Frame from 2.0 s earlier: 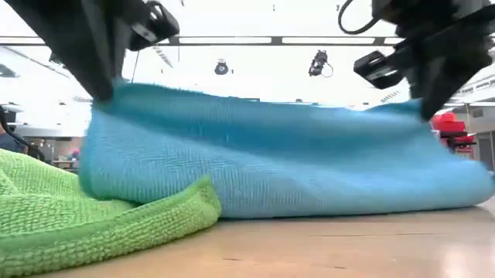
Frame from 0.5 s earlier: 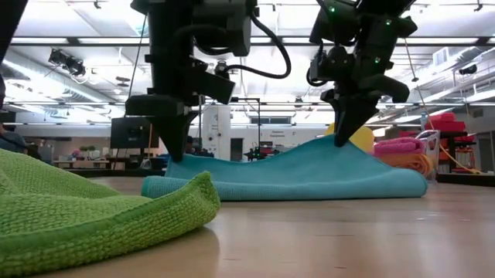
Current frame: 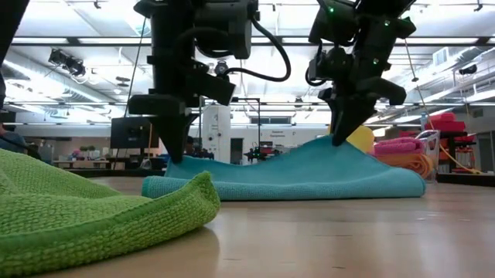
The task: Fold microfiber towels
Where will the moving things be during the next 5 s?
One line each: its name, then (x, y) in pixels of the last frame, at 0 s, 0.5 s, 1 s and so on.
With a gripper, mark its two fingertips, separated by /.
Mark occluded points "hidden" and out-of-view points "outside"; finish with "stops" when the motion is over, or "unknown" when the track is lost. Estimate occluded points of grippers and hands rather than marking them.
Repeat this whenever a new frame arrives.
blue microfiber towel: (299, 177) (277, 184) (280, 185) (280, 185) (280, 185) (280, 185) (280, 186) (280, 186) (280, 186) (280, 187) (272, 187)
robot's left gripper: (177, 162)/(177, 163) (180, 161)/(177, 164) (168, 150)/(163, 157) (198, 150)/(194, 155) (202, 166)/(197, 170) (210, 166)/(208, 169) (218, 164)/(215, 167) (228, 161)/(225, 164) (238, 158)/(236, 161) (197, 179)/(194, 182) (165, 182)/(161, 185)
robot's right gripper: (336, 145)/(334, 144) (336, 147)/(328, 144) (334, 148)/(325, 144) (320, 136)/(311, 138) (339, 159)/(327, 157) (330, 168)/(327, 167) (331, 176)/(330, 174) (336, 182)/(333, 179) (328, 173)/(323, 172) (335, 179)/(330, 177) (342, 184)/(336, 181)

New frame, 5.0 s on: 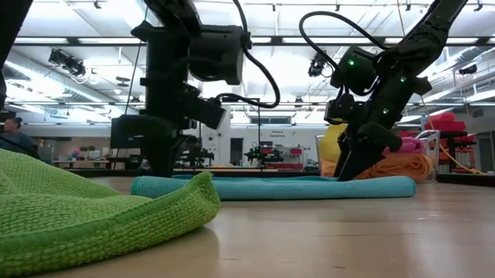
blue microfiber towel: (272, 187) (272, 187) (271, 187) (273, 186) (278, 184) (281, 179) (284, 174) (284, 174) (282, 174) (280, 175) (277, 175)
robot's left gripper: (165, 182)/(161, 185) (176, 172)/(173, 174) (192, 172)/(190, 174) (206, 171)/(204, 173) (273, 145)/(275, 147) (287, 130)/(293, 132) (295, 132)/(299, 133) (296, 140)/(300, 142) (296, 143)/(296, 144) (291, 148)/(291, 148) (287, 146)/(287, 147)
robot's right gripper: (342, 184)/(336, 181) (335, 177)/(333, 178) (328, 186)/(326, 186) (322, 185)/(321, 185) (309, 171)/(308, 171) (307, 142)/(307, 142) (305, 140)/(305, 140) (305, 138)/(304, 138) (305, 138)/(305, 138) (337, 152)/(334, 157) (360, 178)/(357, 185)

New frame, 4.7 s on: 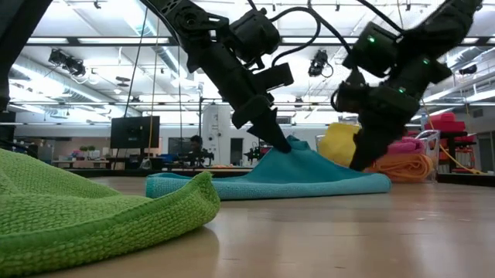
blue microfiber towel: (278, 176) (277, 174) (286, 170) (313, 165) (340, 160) (351, 162) (343, 168) (335, 167) (327, 173) (325, 176) (329, 181)
robot's left gripper: (289, 150)/(289, 150) (284, 140)/(284, 140) (281, 141)/(281, 141) (292, 136)/(292, 136) (321, 122)/(321, 122) (314, 126)/(315, 126) (301, 146)/(301, 147) (287, 149)/(287, 149) (269, 158)/(268, 158) (249, 178)/(246, 178) (258, 151)/(254, 151)
robot's right gripper: (354, 167)/(350, 175) (364, 181)/(360, 187) (367, 185)/(366, 186) (389, 169)/(389, 169) (415, 140)/(415, 140) (392, 123)/(392, 123) (381, 138)/(381, 138) (374, 130)/(374, 130) (391, 171)/(391, 171) (397, 170)/(392, 171) (405, 140)/(390, 148)

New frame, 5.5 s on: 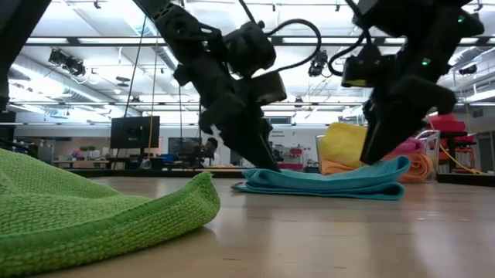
blue microfiber towel: (329, 181) (328, 181) (325, 182) (324, 182) (324, 182) (372, 178) (433, 173) (477, 170) (460, 176) (451, 182) (449, 185)
robot's left gripper: (275, 175)/(272, 176) (267, 183)/(265, 183) (264, 183)/(262, 183) (259, 169)/(258, 169) (255, 172)/(255, 171) (257, 170)/(256, 168) (248, 166)/(246, 164) (255, 164)/(253, 163) (261, 160)/(259, 159) stops
robot's right gripper: (371, 165)/(366, 163) (347, 166)/(345, 165) (362, 182)/(360, 182) (395, 163)/(368, 156) (405, 188)/(373, 168) (387, 193)/(369, 182) (464, 164)/(461, 164) outside outside (491, 170)/(483, 173) (459, 134)/(421, 152)

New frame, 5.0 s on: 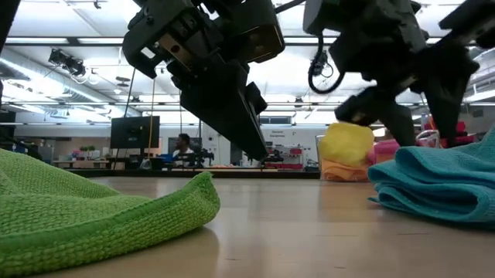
blue microfiber towel: (449, 185) (449, 185) (450, 189) (451, 188) (452, 186) (452, 186) (452, 188) (451, 188) (439, 170) (404, 134) (374, 110)
robot's left gripper: (263, 158)/(262, 157) (258, 160)/(256, 159) (260, 159)/(258, 158) (265, 155)/(265, 155) (307, 111)/(306, 111) (309, 112)/(307, 111) (304, 118)/(303, 117) (296, 125)/(295, 125) (292, 129)/(291, 128) (293, 129)/(292, 128) (301, 122)/(299, 121)
robot's right gripper: (459, 134)/(421, 152) outside/(451, 98) outside/(475, 189) outside outside/(479, 113) (489, 124)/(450, 132) (469, 172)/(420, 180) (470, 208)/(446, 209) (439, 166)/(437, 167) (390, 115)/(389, 116) (364, 99)/(364, 101)

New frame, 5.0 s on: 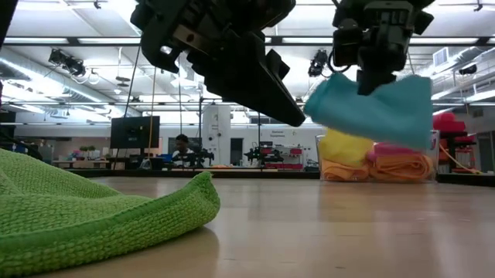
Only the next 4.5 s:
blue microfiber towel: (374, 110) (357, 95) (369, 105) (387, 116) (391, 120) (391, 127) (383, 107) (373, 105) (379, 116) (396, 124)
robot's left gripper: (301, 122)/(299, 121) (300, 122)/(299, 122) (301, 123)/(300, 123) (303, 128)/(301, 128) (300, 131)/(298, 132) (295, 135)/(294, 135) (295, 135)/(293, 136) (295, 136)/(293, 136) (285, 144)/(283, 145) (284, 144)/(283, 145)
robot's right gripper: (364, 99)/(364, 101) (356, 83)/(356, 84) (367, 95)/(368, 96) (388, 111)/(389, 111) (395, 110)/(396, 111) (388, 126)/(389, 127) (380, 99)/(381, 100) (375, 94)/(375, 95) (377, 113)/(377, 113) (398, 115)/(399, 116)

